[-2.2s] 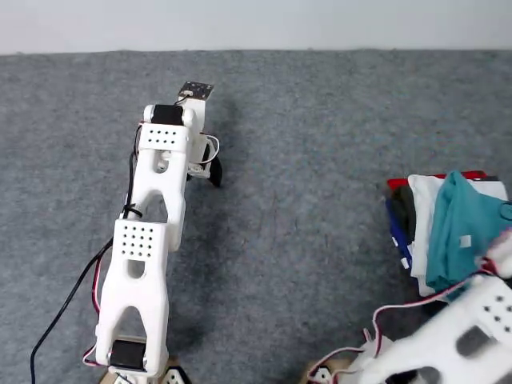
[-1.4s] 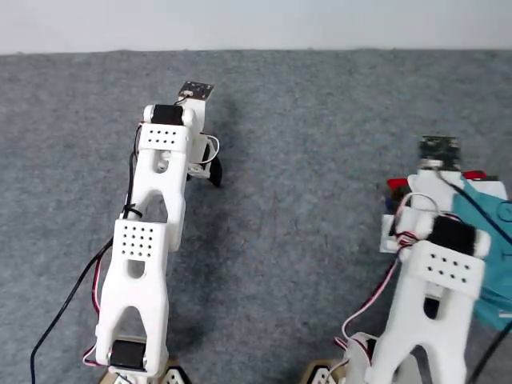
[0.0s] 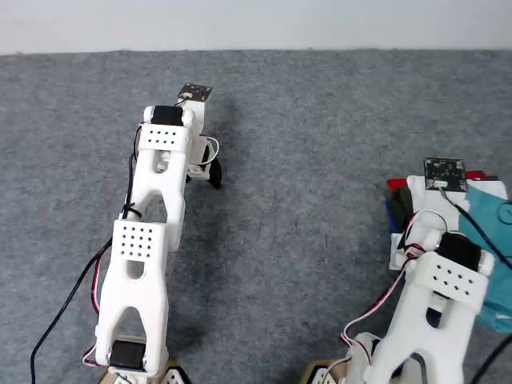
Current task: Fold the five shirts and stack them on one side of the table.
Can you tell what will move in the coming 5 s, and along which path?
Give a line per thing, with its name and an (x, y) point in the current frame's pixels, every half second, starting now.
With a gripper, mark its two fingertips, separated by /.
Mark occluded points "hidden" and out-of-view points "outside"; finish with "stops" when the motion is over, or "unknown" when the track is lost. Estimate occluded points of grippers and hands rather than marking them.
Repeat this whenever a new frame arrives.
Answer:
folded teal shirt: (482, 251) (482, 251) (482, 251) (481, 252) (478, 252) (475, 254) (475, 254) (476, 254) (475, 253) (472, 252) (469, 250)
right gripper: (416, 258)/(437, 262) (421, 252)/(442, 255) (429, 243)/(449, 248) (439, 245)/(456, 251) (444, 255)/(457, 262) (434, 268)/(445, 274) (438, 265)/(450, 271) (451, 241)/(463, 247) (449, 212)/(461, 218) (431, 208)/(443, 213) (421, 211)/(433, 215)

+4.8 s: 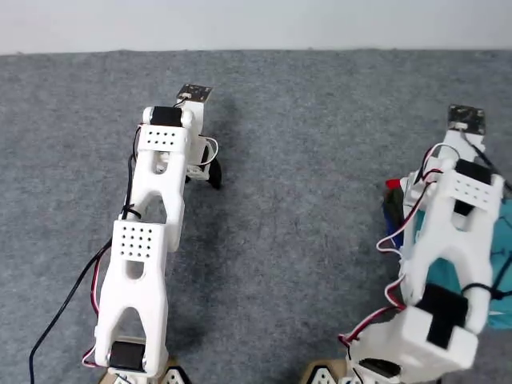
right gripper: (420, 209)/(432, 213) (422, 215)/(434, 219) (410, 225)/(422, 227) (389, 239)/(401, 237) (367, 252)/(379, 248) (355, 266)/(367, 260) (350, 281)/(361, 274) (346, 293)/(356, 286) stops

